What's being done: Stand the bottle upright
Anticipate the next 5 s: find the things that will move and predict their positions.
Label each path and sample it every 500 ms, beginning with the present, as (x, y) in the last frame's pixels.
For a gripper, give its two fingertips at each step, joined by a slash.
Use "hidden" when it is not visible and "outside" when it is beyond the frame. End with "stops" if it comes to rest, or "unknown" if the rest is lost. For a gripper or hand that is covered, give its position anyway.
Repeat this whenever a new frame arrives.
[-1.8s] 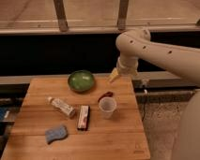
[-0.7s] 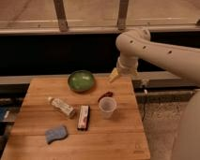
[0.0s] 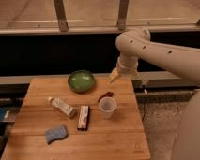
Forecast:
robot's right gripper: (111, 82)/(133, 77) (112, 81)/(133, 75) (96, 79)/(116, 71) (70, 84)/(88, 71) (57, 87)/(76, 74) (57, 87)/(76, 73) (50, 86)/(67, 72) (43, 92)/(58, 78) (38, 98)/(53, 84) (37, 101)/(53, 87) (37, 100)/(53, 87)

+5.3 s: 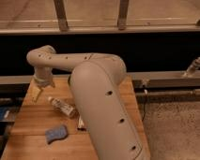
robot's right gripper: (36, 102)/(51, 89) (36, 105)/(51, 93) (38, 108)/(53, 96) (40, 109)/(54, 97) (41, 108)/(55, 95) (42, 107)/(55, 95) (43, 108)/(57, 96) (45, 109)/(59, 97) (44, 108)/(58, 97) (48, 106)/(55, 100) (51, 102)/(52, 102)

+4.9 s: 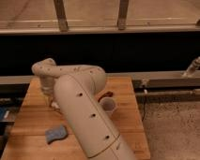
small plastic bottle with white cap: (62, 109) (60, 106) (56, 98) (53, 91) (51, 86) (52, 86) (52, 86) (52, 86) (50, 86) stops
robot's right gripper: (51, 103)/(52, 102) (49, 99)/(49, 98) (47, 89)/(47, 89) (45, 83)/(46, 82) (43, 78)/(44, 77) (42, 75)/(43, 74) (43, 74)/(44, 73) (43, 74)/(44, 73) (41, 73)/(42, 73) (40, 74)/(41, 73) (40, 75)/(41, 74)

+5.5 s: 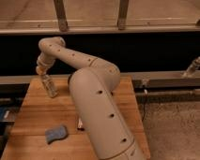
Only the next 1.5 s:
robot's right gripper: (40, 75)/(41, 74) (40, 76)/(41, 75) (40, 76)/(41, 75) (36, 79)/(45, 72)

